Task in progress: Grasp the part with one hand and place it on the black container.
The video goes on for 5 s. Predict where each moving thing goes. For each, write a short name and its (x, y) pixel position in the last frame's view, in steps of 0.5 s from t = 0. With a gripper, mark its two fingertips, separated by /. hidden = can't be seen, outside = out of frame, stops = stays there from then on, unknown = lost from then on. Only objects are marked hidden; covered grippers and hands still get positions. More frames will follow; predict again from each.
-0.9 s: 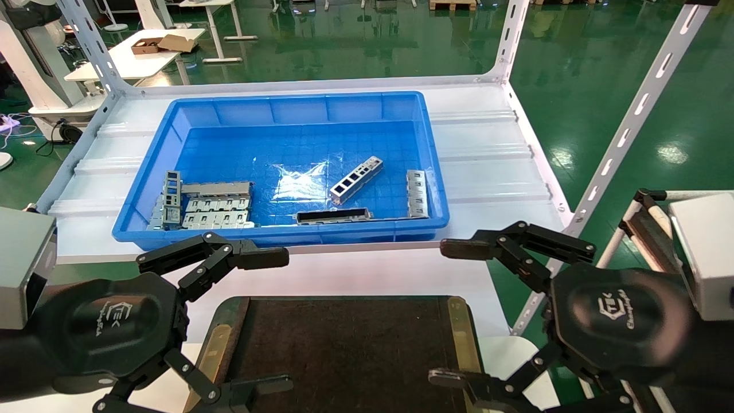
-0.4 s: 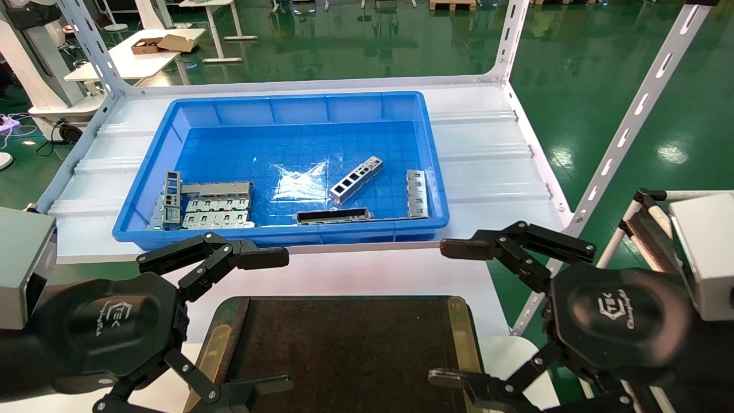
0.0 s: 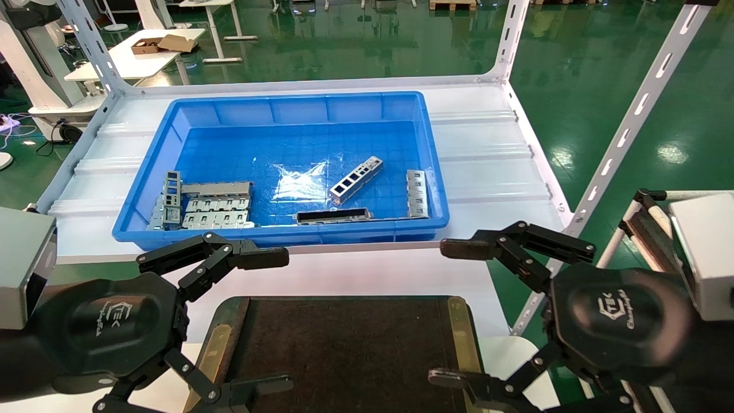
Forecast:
perforated silver metal bracket: (356, 180) (356, 180) (356, 180) (356, 180) (356, 180) (356, 180) (356, 180) (357, 180) (359, 180) (358, 152) (382, 119)
robot's left gripper: (273, 374)/(273, 271) (299, 339)/(291, 249) (348, 235)/(326, 180) (366, 164)/(336, 132) (368, 166)/(337, 139) (365, 185)/(335, 158) (362, 191)/(334, 168) (360, 188)/(341, 174) (356, 185)/(348, 179) (354, 159)/(347, 155) (378, 123)/(370, 117)
robot's right gripper: (440, 377)/(440, 247) (440, 377)/(440, 246) (440, 377)/(440, 246) (440, 377)/(440, 246) (440, 377)/(440, 246) (440, 377)/(440, 246) (436, 370)/(436, 251) (423, 344)/(424, 267) (416, 316)/(417, 290) (415, 306)/(415, 299) (415, 306)/(415, 299)

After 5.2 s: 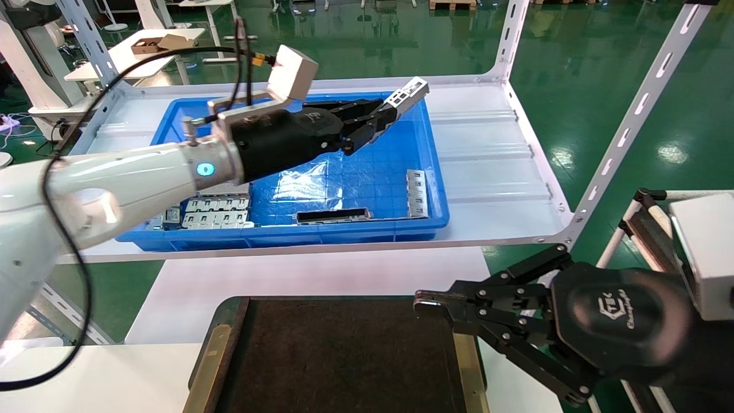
perforated silver metal bracket: (395, 110) (387, 197) (380, 285) (372, 349) (364, 324) (356, 320) (352, 330) (351, 333) stops
robot's left gripper: (383, 121)/(376, 116) (385, 197)/(380, 189) (381, 308)/(376, 300) (370, 345)/(363, 341) (363, 321)/(356, 321) (355, 320)/(348, 320) (353, 330)/(345, 331) (351, 335)/(344, 336) (355, 327)/(345, 328) (365, 310)/(345, 308) (346, 330)/(316, 315)
robot's right gripper: (415, 306)/(415, 299) (415, 306)/(415, 299) (415, 306)/(415, 299) (415, 306)/(415, 299) (415, 306)/(415, 299) (415, 306)/(415, 299) (415, 306)/(415, 299) (415, 306)/(415, 299) (415, 312)/(416, 293) (419, 334)/(421, 274) (432, 364)/(433, 254)

